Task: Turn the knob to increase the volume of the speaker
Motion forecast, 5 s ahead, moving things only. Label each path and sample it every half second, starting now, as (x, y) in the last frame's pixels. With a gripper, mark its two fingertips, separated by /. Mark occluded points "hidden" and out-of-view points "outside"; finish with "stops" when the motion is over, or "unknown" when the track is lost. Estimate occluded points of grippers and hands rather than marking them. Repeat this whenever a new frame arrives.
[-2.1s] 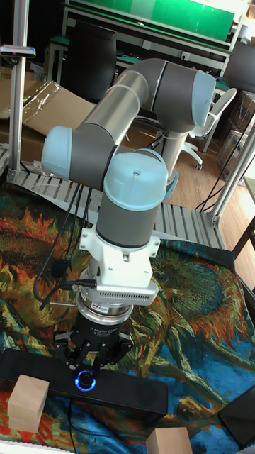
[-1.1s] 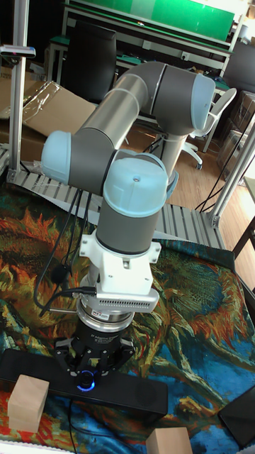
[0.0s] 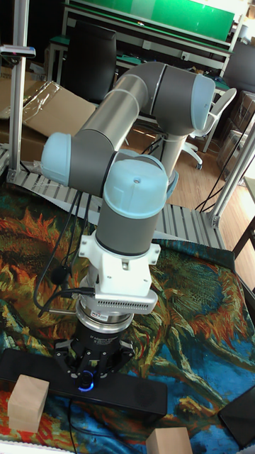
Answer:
black two-finger gripper: (78, 384)/(94, 385) (77, 384)/(92, 386) (75, 384)/(90, 387) (75, 384)/(91, 387) (76, 383)/(92, 387) (76, 380)/(92, 383) (75, 377)/(92, 379) (74, 378)/(90, 380) (73, 379)/(89, 381) (73, 381)/(89, 384) (73, 382)/(88, 386)

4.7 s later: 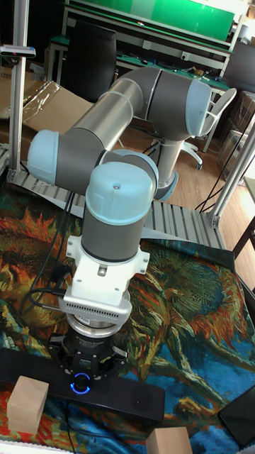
black speaker with blue-lit knob: (80, 389) (80, 390) (80, 391) (80, 394) (80, 397) stops
wooden block: (27, 405) (27, 405) (27, 405) (26, 408) (25, 411) stops
black two-finger gripper: (73, 381)/(89, 385) (73, 382)/(88, 386) (73, 382)/(88, 388) (71, 386)/(89, 392) (69, 389)/(91, 396) (70, 391)/(92, 395) (70, 393)/(93, 395) (72, 395)/(91, 393) (73, 398)/(89, 390) (75, 401)/(87, 388) (75, 401)/(87, 389)

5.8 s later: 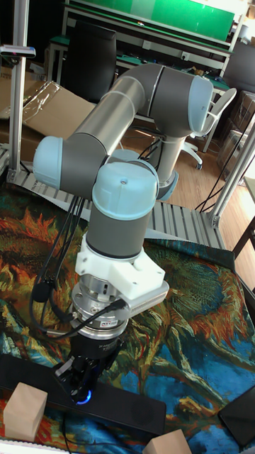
black two-finger gripper: (77, 401)/(87, 390) (76, 400)/(88, 391) (75, 399)/(88, 392) (74, 397)/(89, 393) (74, 396)/(90, 394) (74, 393)/(91, 392) (74, 390)/(91, 391) (75, 386)/(95, 387) (76, 383)/(98, 383) (74, 383)/(95, 381) (75, 383)/(94, 379)

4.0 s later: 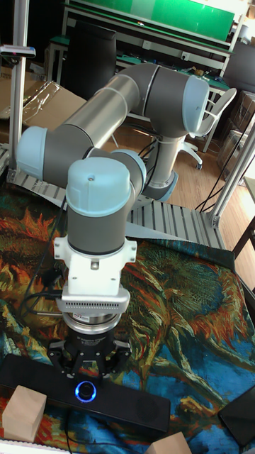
black two-finger gripper: (76, 383)/(98, 383) (74, 383)/(95, 381) (75, 383)/(94, 379) (79, 382)/(97, 378) (81, 386)/(98, 379) (81, 392)/(98, 384) (81, 397)/(97, 388) (82, 401)/(98, 390) (82, 401)/(97, 391) (81, 400)/(93, 392) (80, 399)/(92, 391)

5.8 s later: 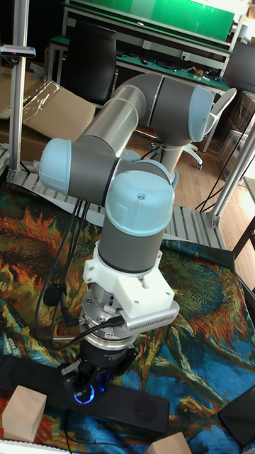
black speaker with blue-lit knob: (83, 399) (83, 398) (83, 397) (83, 397) (84, 395) (84, 393) (84, 393) (84, 394) (84, 394) (85, 394) (86, 395)
black two-finger gripper: (81, 398)/(100, 389) (80, 398)/(98, 389) (78, 399)/(96, 389) (77, 399)/(94, 389) (78, 397)/(93, 387) (79, 395)/(93, 385) (79, 394)/(93, 385) (79, 394)/(93, 385) (79, 393)/(94, 386) (80, 392)/(95, 387) (81, 391)/(97, 388)

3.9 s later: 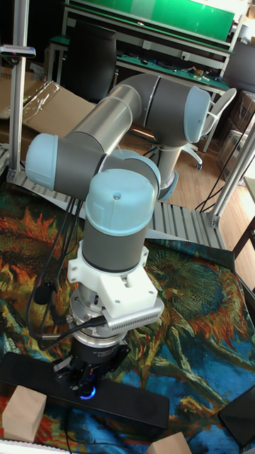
black two-finger gripper: (78, 394)/(93, 386) (79, 392)/(95, 387) (80, 391)/(97, 388) (81, 390)/(98, 389) (81, 390)/(98, 390) (80, 390)/(99, 391) (79, 390)/(103, 392) (79, 390)/(102, 392) (79, 390)/(102, 391) (85, 385)/(98, 386) (90, 380)/(94, 380)

